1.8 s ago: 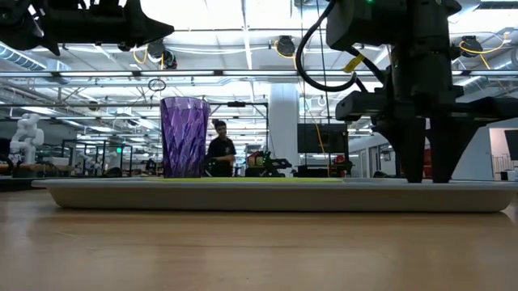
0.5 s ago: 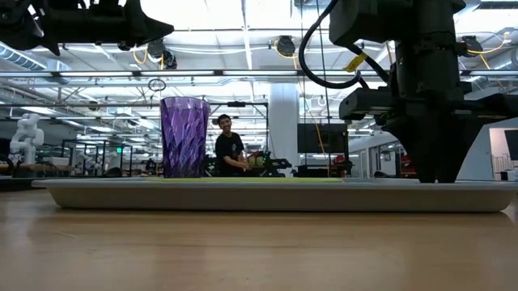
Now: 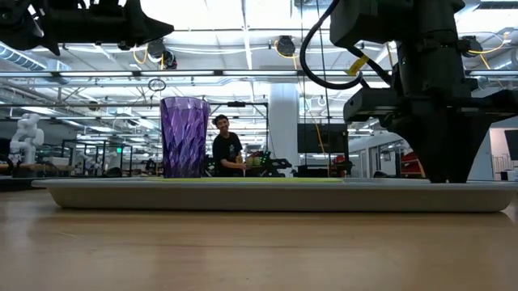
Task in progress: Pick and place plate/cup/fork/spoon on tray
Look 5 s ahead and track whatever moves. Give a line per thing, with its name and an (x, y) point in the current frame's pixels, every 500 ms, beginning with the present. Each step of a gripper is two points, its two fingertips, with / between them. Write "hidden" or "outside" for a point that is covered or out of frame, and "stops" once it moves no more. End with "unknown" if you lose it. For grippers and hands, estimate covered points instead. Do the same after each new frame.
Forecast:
robot's right gripper: (442, 191)/(453, 191) (442, 191)/(452, 191) (440, 191)/(450, 191) (439, 191)/(449, 191) (424, 176)/(434, 177) (416, 164)/(426, 165) (416, 168)/(426, 169) (361, 158)/(370, 161) (347, 154)/(372, 162) (362, 188)/(386, 193) (358, 187)/(382, 192)

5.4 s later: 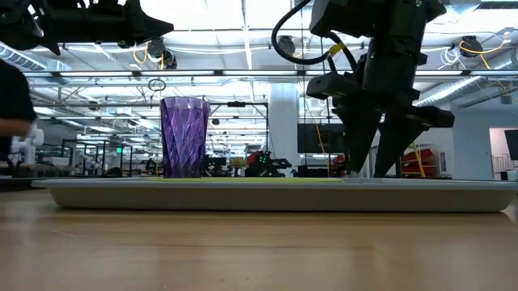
robot's left gripper: (172, 27)/(174, 25) (175, 21)/(176, 19) outside outside outside outside outside outside outside outside outside
robot's right gripper: (357, 173)/(377, 177) (335, 122)/(352, 134) (291, 48)/(306, 73) outside outside outside/(259, 6) (280, 42)/(290, 61) (268, 17)/(277, 40) (267, 36)/(276, 56) (278, 53)/(287, 72) (277, 52)/(286, 71)

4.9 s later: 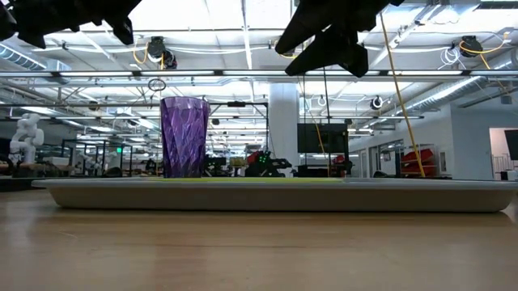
robot's right gripper: (278, 53)/(287, 72) (276, 53)/(285, 72) (275, 53)/(285, 72) (282, 62)/(292, 80) stops

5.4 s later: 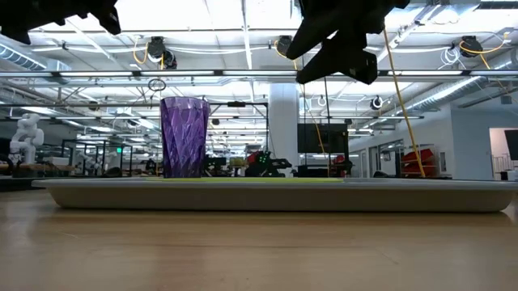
robot's right gripper: (289, 58)/(298, 80) (321, 92)/(328, 106) (319, 93)/(328, 108) (319, 97)/(327, 113) (316, 90)/(326, 108) (321, 95)/(333, 114) (324, 94)/(335, 115) (305, 66)/(313, 87) (311, 77)/(318, 95) (279, 43)/(285, 66) (326, 108)/(327, 116)

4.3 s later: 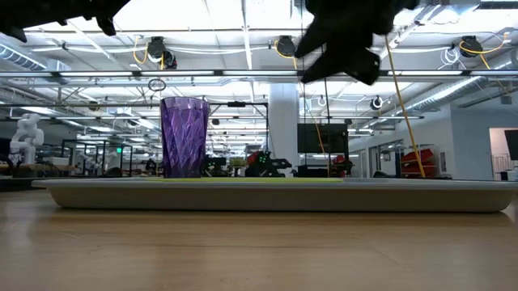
robot's left gripper: outside outside outside outside (144, 2)/outside (145, 18)/(142, 12) (146, 25)/(142, 21) (147, 31)/(145, 27) stops
robot's right gripper: (296, 58)/(303, 80) (312, 91)/(316, 104) (339, 129)/(334, 130) (343, 136)/(336, 138) (379, 138)/(372, 143) (377, 146)/(371, 148) (366, 145)/(359, 148) (357, 144)/(352, 147) (376, 157)/(369, 160) (370, 155)/(363, 159) (372, 156)/(365, 160)

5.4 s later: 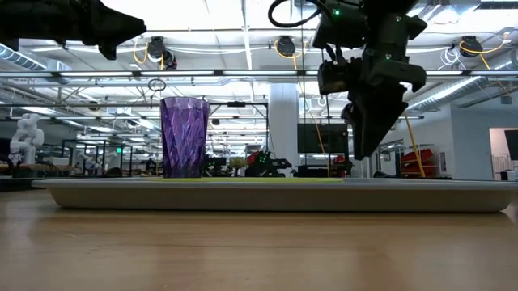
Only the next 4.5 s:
robot's right gripper: (363, 157)/(357, 159) (362, 158)/(359, 159) (364, 161)/(364, 161) (369, 164)/(369, 164) (346, 163)/(346, 163) (355, 176)/(355, 176) (360, 176)/(360, 176) (360, 176)/(360, 176) (360, 176)/(360, 176) (354, 175)/(354, 175)

